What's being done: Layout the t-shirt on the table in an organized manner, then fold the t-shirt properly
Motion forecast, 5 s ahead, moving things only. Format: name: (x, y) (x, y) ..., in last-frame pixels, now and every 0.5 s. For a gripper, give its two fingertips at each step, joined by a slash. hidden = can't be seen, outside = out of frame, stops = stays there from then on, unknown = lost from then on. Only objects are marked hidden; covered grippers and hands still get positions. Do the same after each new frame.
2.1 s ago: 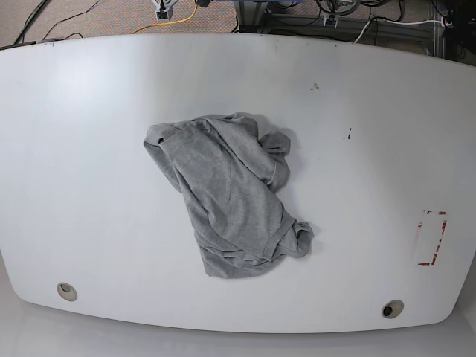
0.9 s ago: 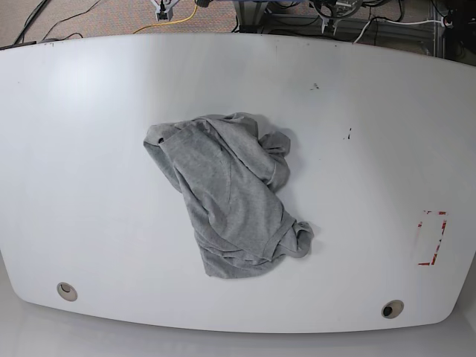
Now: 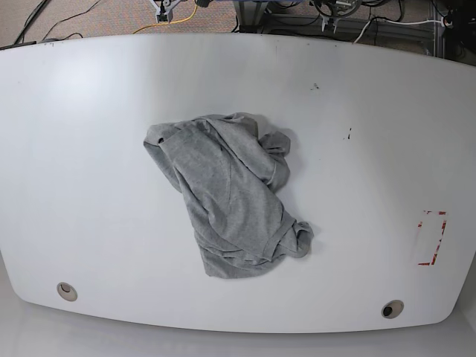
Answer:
robot's left gripper: (333, 8)/(321, 5) (334, 8)/(322, 5) (333, 11)/(321, 9) (344, 9)/(331, 7) (347, 7)/(335, 4) (358, 0)/outside outside outside (388, 15)/(370, 12) (392, 56)/(374, 53) (387, 101)/(368, 99)
robot's right gripper: outside (187, 9)/(180, 8) (187, 6)/(179, 5) outside outside outside outside outside outside (158, 45)/(148, 47) (158, 103)/(147, 104)

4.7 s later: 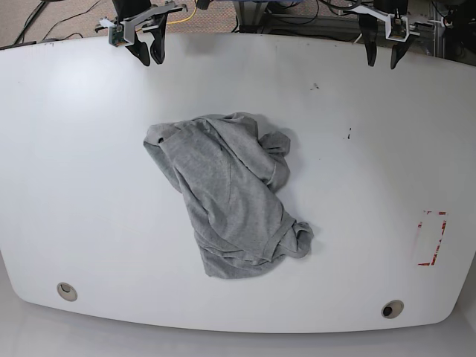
robot's left gripper: (391, 70)/(373, 68) (378, 111)/(358, 108) (378, 118)/(342, 111) (379, 119)/(342, 112) (379, 119)/(342, 112) (380, 125)/(343, 118) (380, 124)/(343, 118) (379, 127)/(343, 121) (376, 130)/(340, 124) (344, 144)/(309, 134) (311, 167)/(278, 157)
robot's right gripper: (158, 64)/(148, 65) (164, 117)/(153, 118) (200, 125)/(165, 137) (219, 139)/(186, 155) (214, 151)/(183, 167) (213, 168)/(182, 184) (220, 159)/(190, 177) (229, 140)/(199, 157) (219, 149)/(200, 159) (206, 162)/(204, 163) (196, 171)/(193, 172)

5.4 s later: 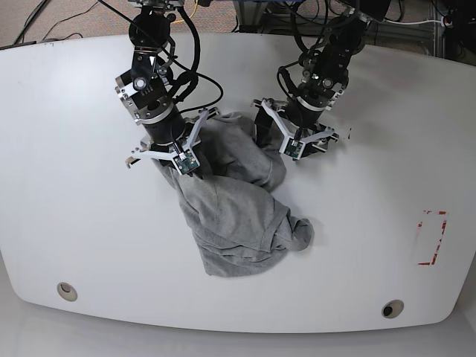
grey t-shirt: (228, 192) (229, 192) (232, 193) (245, 193) (260, 212) (269, 276) (274, 288) (266, 225) (253, 182) (252, 168) (251, 153)
robot's left gripper: (295, 163)/(265, 152) (274, 153)/(263, 147) (287, 154)/(285, 153) (335, 186)/(333, 185) (376, 239)/(374, 238) (410, 327)/(407, 327) (454, 332)/(451, 332) (446, 228)/(444, 227) (429, 151)/(427, 150) (430, 124)/(429, 123) (432, 117)/(430, 116)
robot's right gripper: (194, 173)/(191, 174) (195, 173)/(192, 174) (192, 199)/(189, 200) (171, 245)/(169, 246) (138, 292)/(136, 293) (112, 347)/(109, 348) (79, 329)/(76, 329) (119, 220)/(116, 220) (139, 146)/(137, 147) (141, 107)/(138, 107) (152, 92)/(126, 98)

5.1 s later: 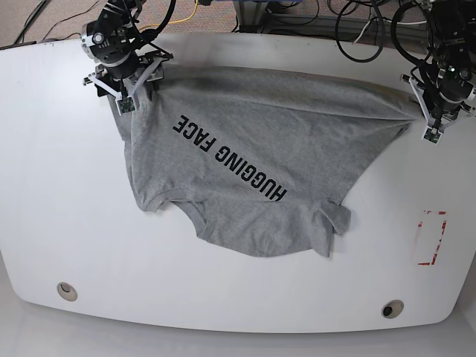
grey t-shirt: (251, 150) (251, 150) (251, 150) (251, 150) (251, 150) (251, 150) (252, 150) (250, 152) (247, 155) (246, 166) (276, 236)
robot's left gripper: (432, 117)/(430, 117) (432, 117)/(430, 117) (432, 117)/(430, 117) (432, 118)/(431, 117) (432, 118)/(430, 117) (432, 118)/(430, 117) (432, 119)/(430, 118) (432, 119)/(430, 118) (432, 126)/(430, 126) (430, 165)/(428, 164) (452, 259)/(450, 259)
robot's right gripper: (152, 92)/(126, 97) (123, 129)/(96, 130) (149, 202)/(121, 205) (179, 249)/(155, 252) (205, 244)/(185, 244) (211, 236)/(191, 235) (237, 231)/(217, 232) (226, 233)/(224, 233) (222, 238)/(220, 238) (197, 263)/(195, 263) (159, 341)/(157, 342)

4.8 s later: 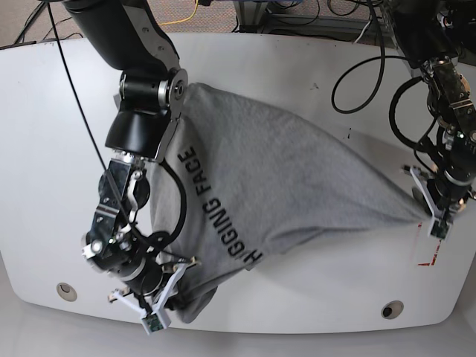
grey t-shirt: (251, 190) (312, 305) (327, 335) (293, 273) (268, 206) (261, 176) (261, 160) (261, 154) stops
robot's left gripper: (435, 218)/(433, 217) outside outside (457, 316)/(455, 315) (435, 206)/(433, 205) (426, 147)/(424, 145) (420, 121)/(418, 120) stops
robot's right gripper: (179, 304)/(177, 305) outside outside (98, 287)/(96, 287) (129, 180)/(127, 180) (133, 128)/(131, 128) (136, 103)/(134, 103) (142, 92)/(128, 96) (153, 102)/(125, 109) (165, 131)/(137, 138) (196, 126)/(168, 137)

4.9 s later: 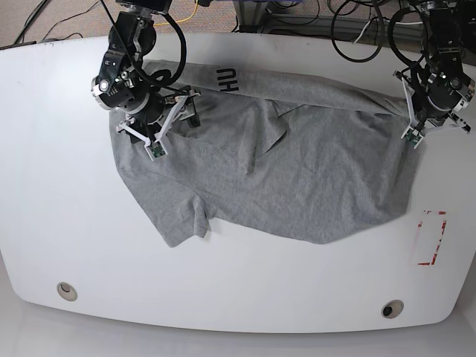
grey t-shirt: (262, 152) (262, 152) (262, 152) (262, 151) (262, 151) (263, 150) (263, 150) (261, 150) (259, 150) (254, 162) (242, 234)
robot's left gripper: (420, 118)/(418, 117) (420, 118)/(418, 117) (419, 118)/(417, 117) (419, 119)/(417, 118) (419, 121)/(418, 120) (419, 121)/(417, 120) (419, 121)/(417, 120) (419, 121)/(417, 120) (416, 135)/(414, 134) (399, 212)/(397, 211) (411, 311)/(409, 310)
robot's right gripper: (193, 128)/(166, 138) (199, 122)/(172, 131) (192, 128)/(165, 138) (194, 124)/(168, 134) (200, 118)/(173, 128) (188, 120)/(183, 122) (182, 124)/(179, 125) (179, 114)/(178, 115) (176, 114)/(175, 114) (153, 173)/(152, 173) (102, 271)/(101, 271)

